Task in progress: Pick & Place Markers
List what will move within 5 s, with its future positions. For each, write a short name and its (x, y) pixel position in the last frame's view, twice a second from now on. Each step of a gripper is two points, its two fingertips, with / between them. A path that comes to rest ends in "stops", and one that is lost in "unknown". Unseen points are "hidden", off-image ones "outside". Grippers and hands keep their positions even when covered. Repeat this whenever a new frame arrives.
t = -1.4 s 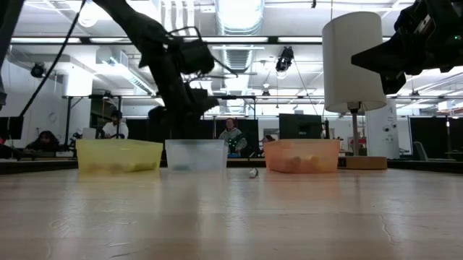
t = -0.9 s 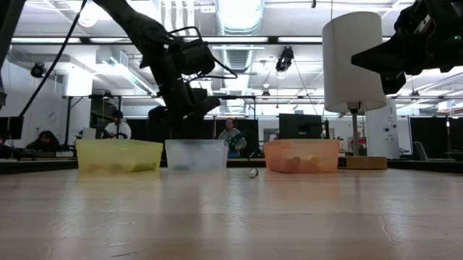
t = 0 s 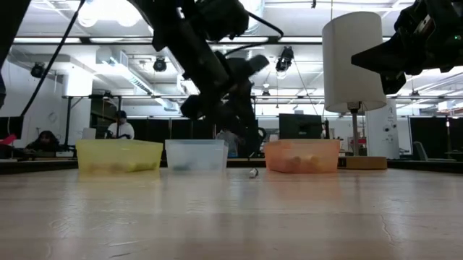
white marker with blue cap: (254, 173) (254, 173) (254, 172) (255, 172) (251, 172) (248, 159) (221, 119) (205, 131) (205, 145) (205, 159) (205, 168)
robot's left gripper: (243, 131)/(253, 126) (250, 156)/(261, 154) (242, 164)/(252, 164) (244, 172)/(254, 173) (244, 174)/(248, 175) (244, 160)/(245, 160) (219, 119)/(220, 119) (203, 129)/(206, 130) (195, 133)/(201, 135) (207, 125)/(207, 125) (169, 58)/(169, 58)

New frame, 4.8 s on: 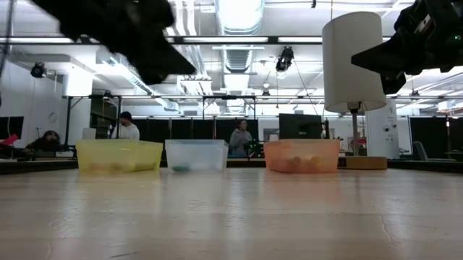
robot's left gripper: (199, 74)/(199, 74) (138, 46)/(138, 46) (116, 46)/(116, 46) (105, 53)/(105, 53) (106, 70)/(106, 70) stops

